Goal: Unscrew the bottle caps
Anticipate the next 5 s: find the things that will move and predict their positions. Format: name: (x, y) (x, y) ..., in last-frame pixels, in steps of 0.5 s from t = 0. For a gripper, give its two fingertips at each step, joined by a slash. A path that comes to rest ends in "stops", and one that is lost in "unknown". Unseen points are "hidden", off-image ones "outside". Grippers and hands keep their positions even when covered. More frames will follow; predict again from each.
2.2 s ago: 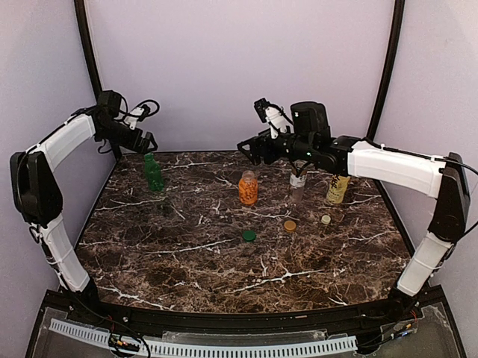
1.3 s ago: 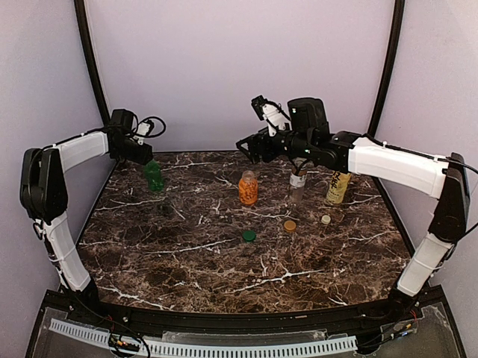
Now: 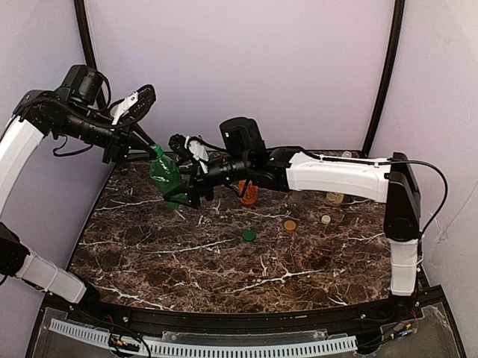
green plastic bottle: (167, 177) (167, 173) (166, 164) (158, 157) (153, 156) (150, 156) (149, 158) (146, 168) (145, 174) (144, 175) (141, 177)
small bright green bottle cap: (156, 150) (156, 144) (160, 135) (154, 128) (150, 126) (147, 126) (145, 128) (150, 143) (153, 152) (153, 154) (153, 156)
robot's left gripper: (154, 147)/(155, 155) (152, 136)/(155, 153) (134, 143)/(146, 171) (144, 142)/(159, 160) (144, 139)/(158, 153) (150, 145)/(160, 156) (149, 145)/(158, 157) (148, 156)/(156, 175) (148, 159)/(157, 179) (148, 160)/(157, 180) (143, 156)/(157, 184)
robot's right gripper: (166, 197)/(172, 171) (164, 190)/(167, 176) (162, 181)/(168, 169) (148, 169)/(158, 158) (146, 175)/(155, 164) (143, 173)/(153, 161) (144, 185)/(161, 158) (163, 145)/(181, 122) (148, 165)/(160, 154) (147, 161)/(157, 152) (147, 160)/(153, 154)

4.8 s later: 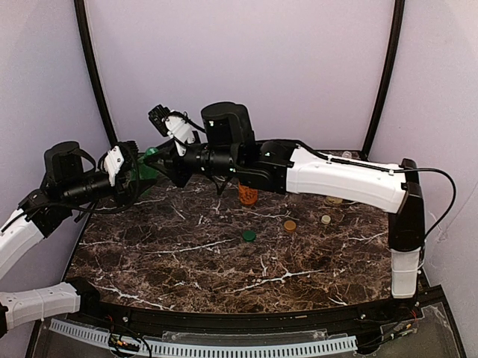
green plastic bottle: (143, 175) (142, 175) (145, 171) (143, 166) (138, 156) (137, 156) (141, 169) (143, 191) (141, 209) (137, 197) (131, 195)
small bright green bottle cap: (152, 154) (157, 154) (163, 147) (162, 149) (162, 151) (161, 152) (164, 163) hidden hidden (159, 185) (152, 186)
robot's left gripper: (147, 161)/(156, 180) (143, 164)/(158, 192) (144, 163)/(158, 190) (141, 162)/(152, 183) (127, 141)/(137, 161) (127, 140)/(135, 159) (133, 152)/(140, 174) (146, 195)/(149, 218) (150, 203)/(150, 227) (140, 192)/(147, 215) (111, 174)/(124, 191)
robot's right gripper: (149, 158)/(152, 154) (160, 160)/(165, 155) (158, 153)/(162, 147) (160, 156)/(172, 145) (160, 144)/(176, 142) (160, 150)/(167, 150) (163, 162)/(167, 159) (167, 198)/(166, 187) (175, 225)/(164, 194) (176, 189)/(184, 154) (152, 168)/(170, 164)

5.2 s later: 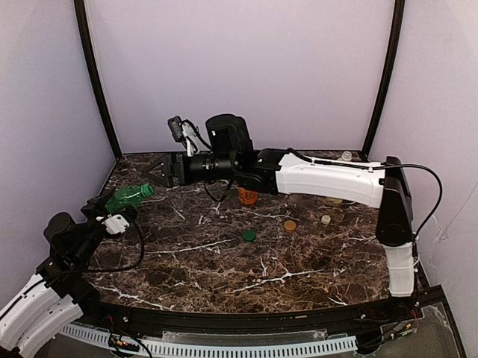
green plastic bottle: (126, 199) (121, 205) (123, 207) (125, 208) (125, 211) (130, 222) (137, 233) (137, 232) (135, 219) stops
small bright green bottle cap: (147, 190) (138, 192) (142, 194) (145, 195) (145, 199) (149, 210) (157, 220) (156, 218) (150, 203) stops
robot's left gripper: (114, 188)/(127, 204) (113, 197)/(127, 211) (117, 199)/(131, 214) (117, 199)/(131, 215) (117, 201)/(131, 216) (134, 216)/(144, 235) (145, 227)/(151, 248) (144, 228)/(151, 248) (132, 209)/(144, 228) (128, 208)/(141, 225) (127, 207)/(139, 225)
robot's right gripper: (144, 172)/(162, 170) (143, 185)/(160, 181) (140, 191)/(154, 187) (136, 194)/(147, 191) (140, 197)/(145, 195) (152, 216)/(152, 208) (163, 231)/(157, 220) (167, 236)/(152, 208) (154, 207)/(157, 173) (142, 197)/(161, 193) (142, 203)/(150, 201)

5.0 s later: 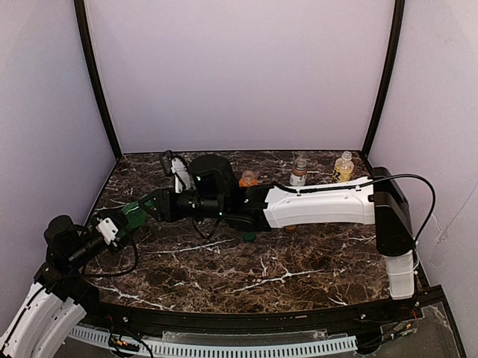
green plastic bottle: (131, 218) (133, 225) (136, 238) (136, 244) (135, 238) (135, 231) (135, 230) (135, 230) (135, 233) (136, 245) (137, 249)
small bright green bottle cap: (149, 204) (150, 210) (153, 227) hidden hidden (149, 216) (150, 213) (150, 215) (149, 218) hidden (156, 241)
robot's left gripper: (127, 207)/(139, 225) (128, 210)/(140, 228) (142, 230)/(149, 251) (145, 235)/(151, 255) (143, 228)/(150, 248) (138, 222)/(147, 241) (136, 220)/(146, 239) (135, 220)/(145, 239) (137, 222)/(146, 242) (145, 236)/(151, 257) (146, 240)/(152, 261)
robot's right gripper: (141, 203)/(152, 201) (142, 210)/(148, 205) (155, 236)/(152, 224) (158, 240)/(151, 228) (162, 243)/(149, 204) (142, 197)/(162, 177) (140, 210)/(155, 206) (141, 213)/(150, 210) (141, 220)/(146, 214) (149, 246)/(145, 235) (155, 246)/(148, 237)

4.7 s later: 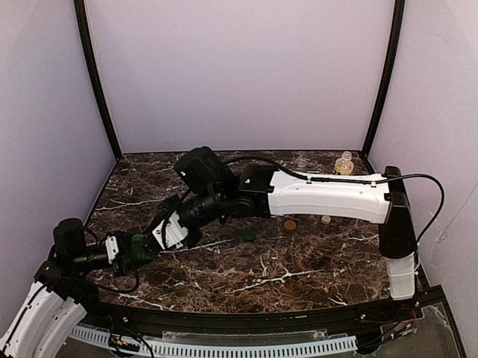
green plastic bottle: (137, 249) (138, 249) (138, 240) (122, 210) (115, 198) (120, 206) (124, 215) (126, 214) (143, 208) (194, 175) (204, 186)
small bright green bottle cap: hidden (156, 241) (167, 203) hidden hidden (209, 239) stops
robot's left gripper: (146, 239)/(151, 260) (147, 239)/(152, 260) (143, 232)/(150, 252) (120, 201)/(134, 216) (118, 196)/(131, 210) (129, 206)/(139, 223) (134, 213)/(141, 232) (134, 213)/(141, 233) (126, 203)/(142, 233) (115, 197)/(137, 221) (115, 198)/(137, 222)
robot's right gripper: (153, 246)/(146, 236) (157, 246)/(151, 236) (168, 204)/(167, 192) (202, 231)/(207, 227) (199, 243)/(214, 230) (163, 194)/(170, 166) (122, 217)/(124, 190) (121, 195)/(121, 191) (139, 186)/(140, 180) (185, 159)/(190, 154) (195, 170)/(200, 166)

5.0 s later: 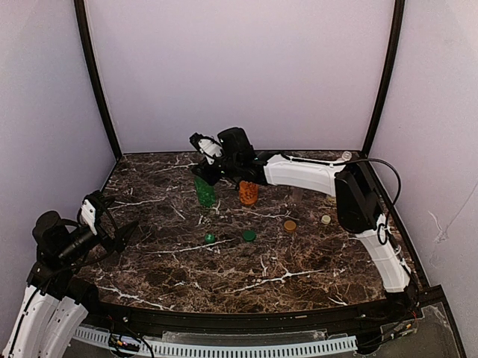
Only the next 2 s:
robot's right gripper: (195, 170)/(200, 166) (198, 170)/(204, 166) (197, 180)/(212, 168) (221, 132)/(245, 120) (364, 133)/(390, 140)

